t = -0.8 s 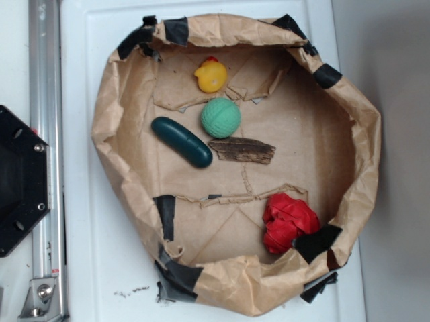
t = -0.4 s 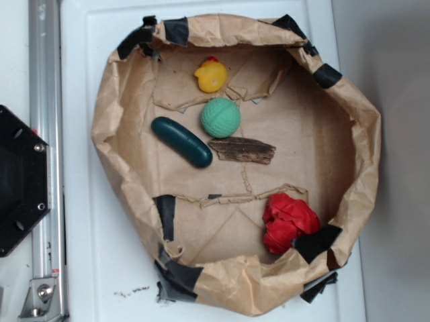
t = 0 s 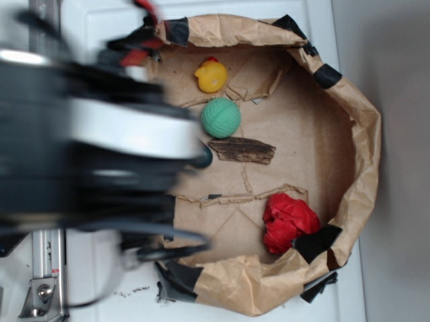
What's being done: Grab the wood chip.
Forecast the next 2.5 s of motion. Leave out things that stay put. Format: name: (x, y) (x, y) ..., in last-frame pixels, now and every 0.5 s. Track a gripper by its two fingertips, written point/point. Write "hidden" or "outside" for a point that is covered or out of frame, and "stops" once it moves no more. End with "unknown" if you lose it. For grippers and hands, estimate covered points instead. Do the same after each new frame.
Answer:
brown wood chip: (243, 150) hidden hidden hidden hidden (259, 136)
black robot gripper: (131, 201)/(131, 94) (181, 188)/(183, 101) (232, 176)/(235, 107) (241, 171)/(246, 125) (242, 161)/(245, 137) (263, 153)/(266, 122)

